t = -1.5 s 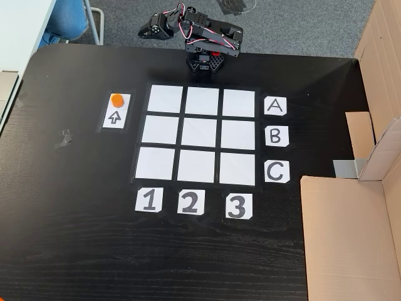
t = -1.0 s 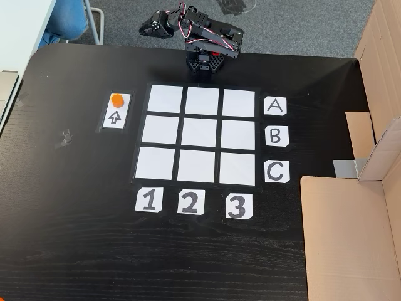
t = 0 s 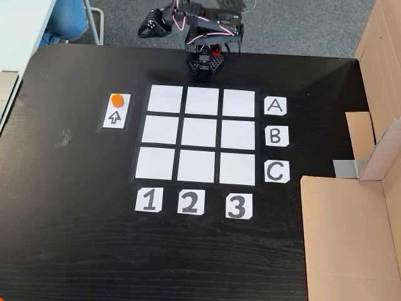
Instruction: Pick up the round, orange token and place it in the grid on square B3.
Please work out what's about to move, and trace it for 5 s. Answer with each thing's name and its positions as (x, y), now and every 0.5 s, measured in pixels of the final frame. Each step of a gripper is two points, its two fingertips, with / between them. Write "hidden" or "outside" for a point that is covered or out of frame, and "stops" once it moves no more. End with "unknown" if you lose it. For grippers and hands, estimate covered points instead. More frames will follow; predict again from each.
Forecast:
gripper: (139, 36)/(139, 36) (132, 31)/(131, 30) (118, 23)/(89, 19) (108, 41)/(79, 49) (113, 65)/(91, 83) (117, 77)/(99, 99) (123, 88)/(108, 112) (123, 92)/(109, 117) (121, 94)/(106, 119) (121, 98)/(118, 104) (119, 97)/(117, 102)

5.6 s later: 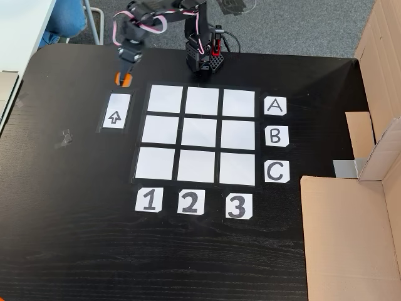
round orange token: (123, 79) (196, 87) (239, 97) (244, 108) (239, 120) (235, 128) stops
gripper: (126, 82)/(124, 85) (194, 92)/(195, 95) (245, 98)/(248, 101) (246, 119)/(249, 124) (237, 123)/(240, 129) (234, 127)/(237, 132) (232, 126)/(239, 145) (233, 108)/(242, 125) (188, 85)/(185, 83) (130, 36)/(129, 35) (138, 29)/(138, 28)

